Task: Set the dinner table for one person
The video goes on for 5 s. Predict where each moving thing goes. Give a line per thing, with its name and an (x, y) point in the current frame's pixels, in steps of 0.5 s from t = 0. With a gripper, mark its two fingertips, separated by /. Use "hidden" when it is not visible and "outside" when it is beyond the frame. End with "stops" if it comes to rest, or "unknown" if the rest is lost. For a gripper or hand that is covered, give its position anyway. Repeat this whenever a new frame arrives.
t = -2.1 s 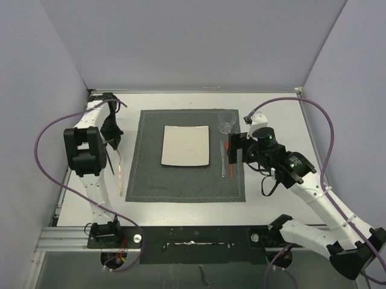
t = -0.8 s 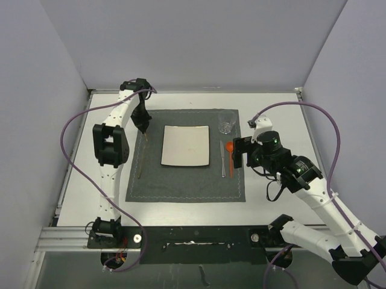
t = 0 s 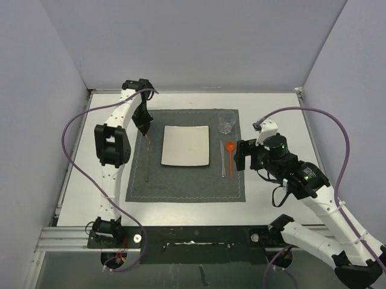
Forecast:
gold fork: (148, 155) (150, 157) (151, 159) (151, 160) (150, 160) (150, 160) (150, 160) (150, 160) (149, 162) stops
robot's left gripper: (144, 135)/(145, 135) (148, 135)/(149, 135) (149, 139)/(150, 139) (150, 142)/(150, 142) (147, 142)/(151, 141) (145, 142)/(151, 140) (141, 140)/(142, 140) (141, 152)/(142, 152) (139, 157)/(140, 157) (137, 155)/(138, 155) (141, 139)/(142, 139)
robot's right gripper: (235, 157)/(258, 151) (236, 157)/(259, 151) (237, 158)/(260, 152) (237, 159)/(260, 153) (237, 159)/(261, 153) (238, 159)/(261, 154) (238, 160)/(261, 154) (239, 163)/(262, 156) stops

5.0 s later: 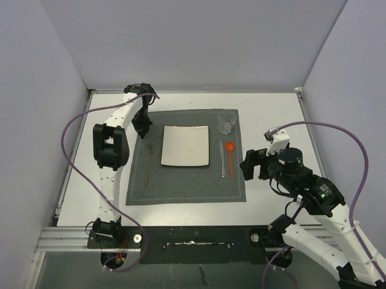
robot's left gripper: (142, 138)/(142, 138) (145, 140)/(146, 140) (145, 139)/(145, 139) (145, 137)/(145, 136) (142, 138)/(143, 138) (145, 149)/(146, 149) (150, 150)/(151, 150) (151, 148)/(152, 148) (150, 140)/(151, 139) (155, 139)/(156, 139) (158, 144)/(159, 143)

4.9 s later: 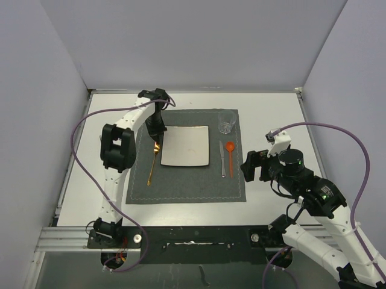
robot's left gripper: (158, 143)/(159, 143) (160, 146)/(161, 145) (159, 146)/(160, 145) (158, 146)/(159, 145) (158, 142)/(159, 141) (158, 142)/(158, 142) (157, 150)/(158, 150) (159, 151)/(160, 151) (157, 155)/(158, 155) (151, 153)/(154, 152) (144, 148)/(154, 145)

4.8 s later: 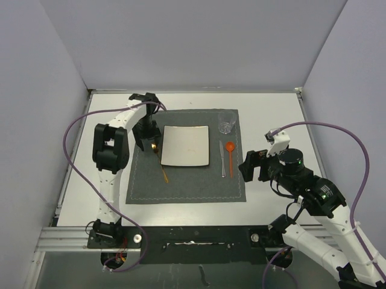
gold fork: (159, 160) (159, 160) (159, 160) (158, 160) (157, 159) (156, 157) (155, 154) (154, 152) (153, 149) stops
robot's left gripper: (144, 150)/(155, 147) (147, 142)/(156, 139) (149, 145)/(157, 142) (151, 143)/(155, 142) (151, 143)/(154, 142) (150, 137)/(154, 136) (148, 137)/(152, 137) (149, 135)/(152, 135) stops

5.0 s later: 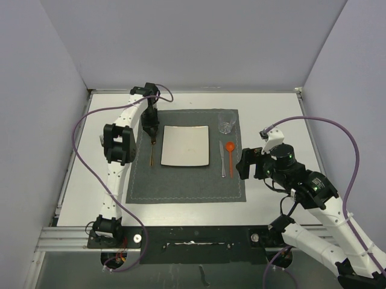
robot's left gripper: (152, 135)/(155, 135) (152, 135)/(155, 135) (151, 135)/(155, 135) (147, 136)/(155, 135) (147, 139)/(155, 138) (143, 138)/(156, 137) (141, 134)/(155, 132) (142, 124)/(149, 123) (142, 126)/(149, 125) (140, 125)/(149, 123) (136, 119)/(148, 116)
robot's right gripper: (237, 165)/(260, 161) (236, 166)/(259, 161) (236, 166)/(259, 161) (236, 166)/(259, 161) (235, 165)/(257, 160) (234, 166)/(257, 160) (234, 166)/(256, 160) (235, 164)/(258, 159) (250, 154)/(276, 152) (265, 152)/(291, 155) (263, 156)/(289, 155)

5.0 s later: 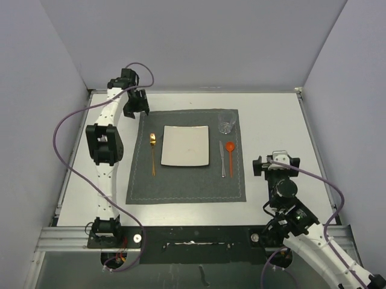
robot's left gripper: (135, 117)/(147, 114) (120, 110)/(135, 105) (117, 113)/(132, 108) (113, 122)/(129, 117) (110, 121)/(126, 116) (108, 123)/(123, 118) (100, 135)/(114, 127) (97, 136)/(111, 129) (94, 142)/(107, 136) (98, 140)/(105, 136) (99, 140)/(105, 137)
robot's right gripper: (261, 156)/(287, 154) (255, 159)/(276, 156) (248, 157)/(268, 152) (249, 148)/(268, 144) (251, 149)/(271, 146) stops

